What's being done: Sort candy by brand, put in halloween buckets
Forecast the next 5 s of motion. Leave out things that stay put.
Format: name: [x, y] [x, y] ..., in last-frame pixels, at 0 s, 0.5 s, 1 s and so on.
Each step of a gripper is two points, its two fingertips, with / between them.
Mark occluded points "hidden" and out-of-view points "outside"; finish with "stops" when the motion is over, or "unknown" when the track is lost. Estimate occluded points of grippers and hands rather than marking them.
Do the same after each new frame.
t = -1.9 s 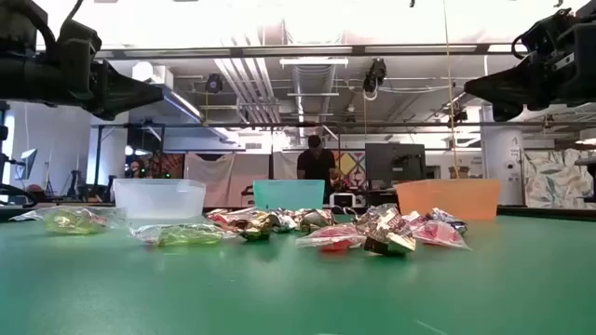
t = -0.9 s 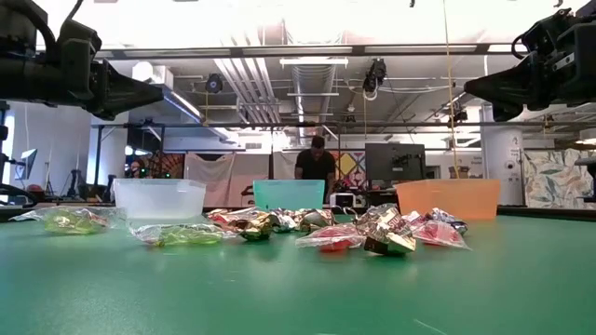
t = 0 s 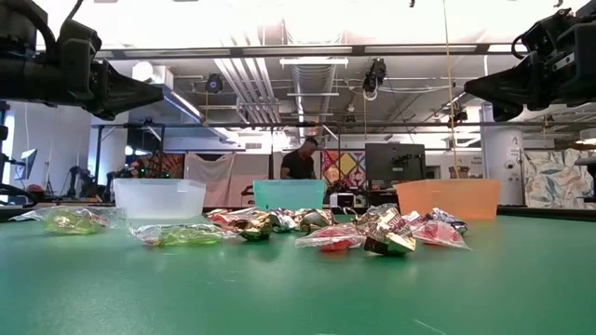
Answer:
robot's left gripper: [161, 97]/[161, 94] [161, 97]/[161, 94] [161, 97]/[161, 94] [158, 92]/[160, 83] [162, 83]/[162, 72] [173, 45]/[169, 33] [207, 45]/[206, 36] [211, 47]/[209, 38] [212, 50]/[211, 41] [213, 53]/[212, 43] [208, 131]/[210, 125]
robot's right gripper: [466, 100]/[466, 100] [466, 100]/[466, 100] [462, 89]/[462, 89] [433, 104]/[433, 104] [409, 130]/[409, 131] [378, 191]/[385, 192] [373, 220]/[381, 218] [377, 222]/[378, 222] [307, 139]/[307, 139] [283, 147]/[290, 152] [330, 107]/[337, 114]

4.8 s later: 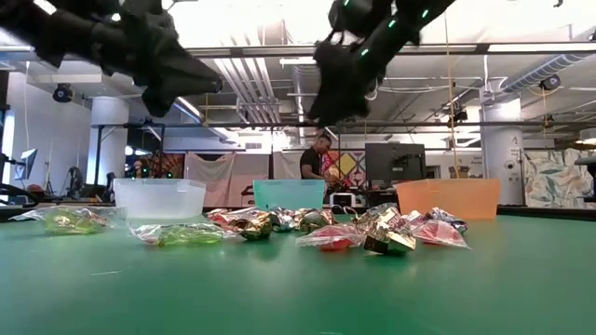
gold foil candy: [220, 217] [220, 217] [220, 217] [214, 214] [206, 210] [185, 159] [163, 152] hidden hidden hidden hidden
robot's left gripper: [218, 91]/[218, 82] [213, 168]/[217, 165] [224, 195]/[234, 197] [213, 216]/[221, 221] [218, 211]/[219, 211] [199, 138]/[200, 138] [169, 158]/[175, 159] [209, 117]/[212, 113] [233, 131]/[229, 130] [236, 202]/[233, 207] [236, 223]/[235, 224]
robot's right gripper: [313, 121]/[319, 128] [352, 100]/[358, 107] [370, 98]/[375, 107] [369, 98]/[375, 107] [368, 97]/[374, 106] [367, 97]/[373, 106] [366, 98]/[373, 107] [362, 74]/[365, 86] [361, 80]/[364, 92] [360, 94]/[364, 105] [360, 95]/[364, 105]

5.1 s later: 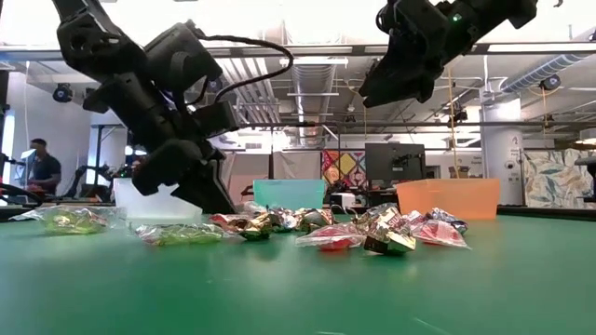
orange candy in clear wrapper: [245, 213] [273, 97] [301, 69] [329, 42] [331, 35] [338, 25] [351, 39] [398, 90] hidden hidden hidden
orange candy in clear wrapper: [248, 221] [248, 221] [248, 221] [248, 221] [248, 221] [248, 221] [248, 221] [248, 221] [248, 221] [248, 221] [255, 207]
robot's left gripper: [235, 218]/[235, 218] [272, 90]/[272, 90] [309, 47]/[309, 47] [326, 35]/[326, 35] [328, 32]/[328, 32] [337, 24]/[337, 24] [338, 29]/[338, 27] [292, 84]/[296, 75] [263, 80]/[264, 70] [250, 110]/[251, 104] [245, 182]/[243, 186]
robot's right gripper: [360, 96]/[364, 106] [358, 85]/[358, 95] [368, 46]/[363, 61] outside/[353, 19] outside/[340, 11] outside outside [385, 76]/[385, 76] [429, 147]/[429, 147] [416, 146]/[425, 145] [383, 125]/[394, 126]

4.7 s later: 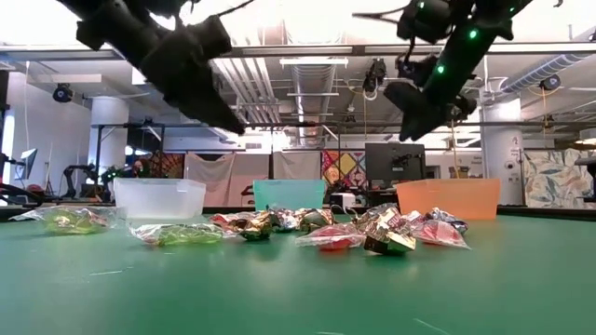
orange candy in clear wrapper: [248, 221] [259, 199] [271, 177] [283, 152] [299, 116] [314, 80] [375, 103] [424, 149] hidden hidden hidden
robot's left gripper: [242, 135]/[240, 132] [241, 203]/[239, 210] [239, 220]/[239, 220] [285, 116]/[285, 116] [309, 83]/[309, 83] [311, 82]/[311, 82] [272, 126]/[272, 119] [248, 126]/[247, 125] [266, 149]/[261, 152] [266, 166]/[261, 171] [286, 195]/[280, 204]
robot's right gripper: [401, 140]/[411, 140] [381, 123]/[393, 125] [381, 124]/[394, 126] [348, 83]/[349, 91] [323, 62]/[323, 70] [316, 65]/[317, 66] [360, 103]/[360, 103] [428, 157]/[428, 156] [435, 163]/[436, 163] [430, 164]/[445, 161] [421, 160]/[441, 156]

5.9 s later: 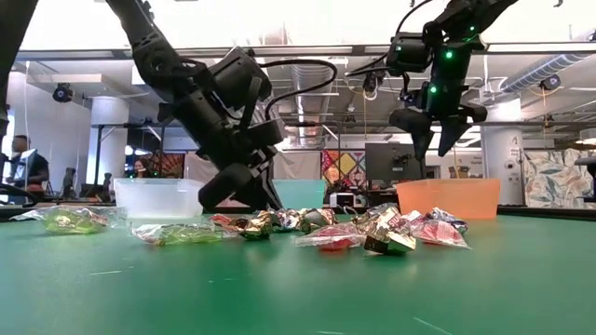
silver foil candy: [286, 219] [286, 219] [286, 219] [286, 219] [286, 219] [286, 219] [286, 219] [286, 207] [285, 172] [285, 138] hidden
robot's left gripper: [281, 214]/[281, 214] [279, 122]/[279, 122] [290, 186]/[286, 189] [287, 212]/[282, 218] [286, 221]/[286, 221] [286, 164]/[286, 164] [281, 198]/[277, 201] [291, 220]/[284, 226] [286, 221]/[286, 221] [287, 139]/[287, 139] [286, 134]/[287, 133]
robot's right gripper: [420, 160]/[440, 156] [418, 160]/[437, 156] [412, 159]/[431, 155] [413, 160]/[431, 156] [413, 160]/[431, 156] [420, 168]/[439, 163] [415, 168]/[434, 164] stops

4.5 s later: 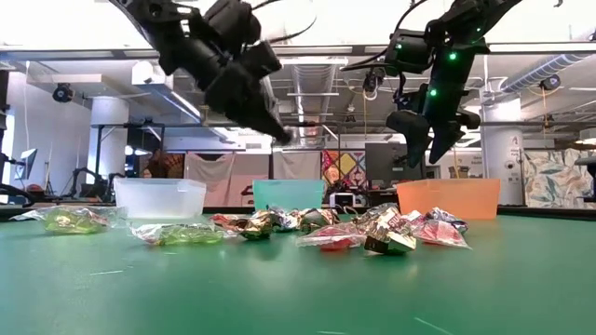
gold foil candy: [322, 218] [322, 218] [322, 218] [322, 218] [322, 218] [323, 218] [325, 218] [297, 132] [277, 89] stops
robot's left gripper: [287, 139]/[287, 139] [286, 134]/[287, 133] [289, 137]/[292, 134] [260, 135]/[257, 131] [234, 115]/[229, 108] [233, 87]/[227, 77] [236, 90]/[232, 82] [244, 80]/[238, 72] [274, 88]/[267, 81] [278, 100]/[275, 98] [277, 99]/[277, 99]
robot's right gripper: [413, 168]/[431, 164] [411, 167]/[429, 163] [411, 167]/[429, 164] [384, 159]/[396, 160] [345, 158]/[345, 163] [326, 219]/[330, 217] [328, 227]/[329, 226] [299, 143]/[299, 144] [279, 101]/[279, 103] [280, 103]/[280, 105] [282, 107]/[282, 110]

